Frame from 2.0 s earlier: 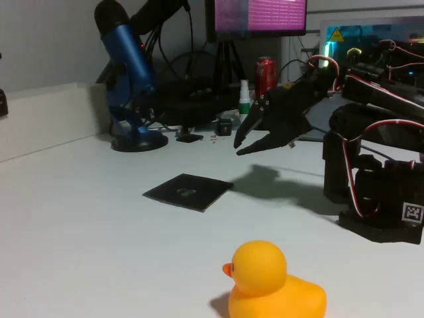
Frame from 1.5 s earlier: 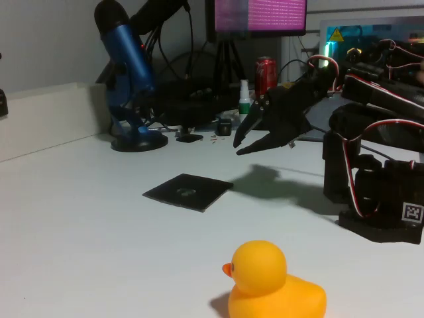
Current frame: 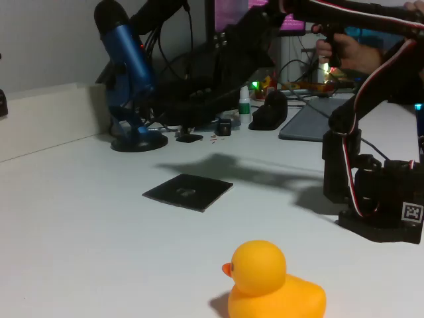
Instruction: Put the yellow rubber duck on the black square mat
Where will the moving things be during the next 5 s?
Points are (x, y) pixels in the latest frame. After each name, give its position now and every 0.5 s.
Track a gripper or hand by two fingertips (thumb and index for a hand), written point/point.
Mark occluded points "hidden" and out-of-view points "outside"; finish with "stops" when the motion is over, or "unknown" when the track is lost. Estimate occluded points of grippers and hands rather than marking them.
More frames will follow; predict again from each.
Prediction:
yellow rubber duck: (274, 292) (274, 292) (274, 292) (274, 292) (274, 292) (274, 292) (274, 292) (274, 292) (285, 299) (288, 301) (288, 301)
human hand on the left: (335, 36)/(313, 28) (326, 25)/(304, 19) (332, 28)/(308, 22) (346, 31)/(333, 30) (360, 40)/(353, 40) outside outside outside outside outside outside
human hand on the right: (416, 5)/(405, 6) outside (399, 97)/(392, 105) (399, 100)/(391, 106) (400, 101)/(392, 107) (402, 101)/(394, 107) (402, 101)/(394, 107) (402, 101)/(394, 107) (406, 100)/(397, 107) stops
gripper: (201, 99)/(182, 75) (177, 77)/(160, 52) (153, 81)/(133, 54) (143, 114)/(108, 87) (190, 147)/(148, 129) (246, 176)/(208, 179) (251, 198)/(214, 209) (259, 219)/(224, 239) (285, 234)/(257, 262) (284, 235)/(256, 262) (262, 225)/(229, 245)

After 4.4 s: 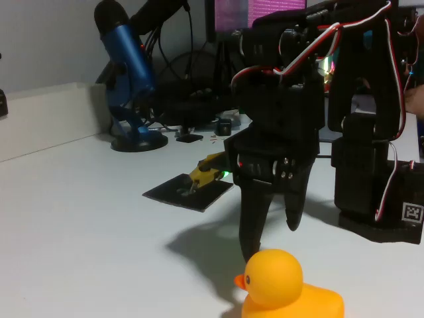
gripper: (287, 236)/(260, 264) (262, 225)/(229, 245) (260, 242)/(227, 267) (254, 247)/(224, 274) (283, 259)/(262, 292) (286, 260)/(266, 292) (289, 261)/(274, 296) (289, 261)/(275, 296) (306, 267)/(298, 304) (284, 258)/(268, 292) (272, 249)/(252, 280)

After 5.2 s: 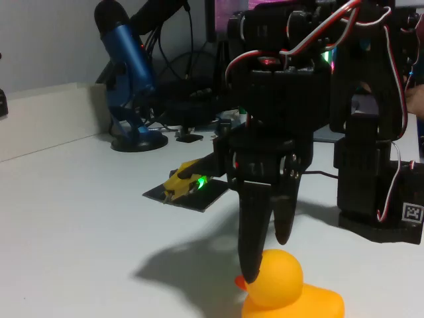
yellow rubber duck: (288, 301) (288, 301) (295, 295) (291, 277) (242, 213) (166, 144) (143, 130) (162, 113) (180, 126) (198, 140) (199, 153)
human hand on the left: outside outside outside outside outside outside (331, 34)/(317, 28) (322, 37)/(309, 34) (321, 45)/(309, 44) (321, 54)/(309, 53) (319, 61)/(307, 60)
human hand on the right: (408, 101)/(399, 107) (407, 101)/(399, 107) (407, 101)/(399, 107) (407, 101)/(399, 107) (405, 101)/(397, 107) (401, 101)/(392, 107) stops
gripper: (272, 250)/(252, 280) (274, 258)/(254, 291) (274, 258)/(261, 280) (273, 258)/(263, 274) (242, 182)/(227, 183) (166, 122)/(145, 113) (151, 111)/(131, 103) (176, 97)/(160, 90) (213, 136)/(198, 133) (227, 134)/(213, 132) (212, 143)/(199, 139)

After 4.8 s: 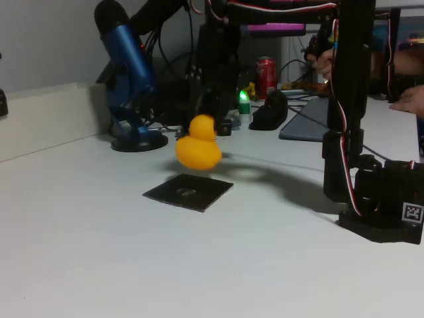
yellow rubber duck: (199, 144) (199, 166) stops
human hand on the left: (320, 58)/(308, 57) (317, 67)/(306, 64) (317, 67)/(303, 61) (329, 44)/(314, 36) (335, 42)/(325, 35) (341, 60)/(331, 56) (347, 75)/(335, 73) (353, 82)/(341, 81) stops
gripper: (211, 133)/(198, 128) (209, 152)/(196, 149) (210, 153)/(189, 148) (202, 108)/(177, 95) (220, 98)/(209, 91) (236, 144)/(229, 137) (236, 153)/(230, 145) (233, 162)/(227, 155) (233, 162)/(230, 158) stops

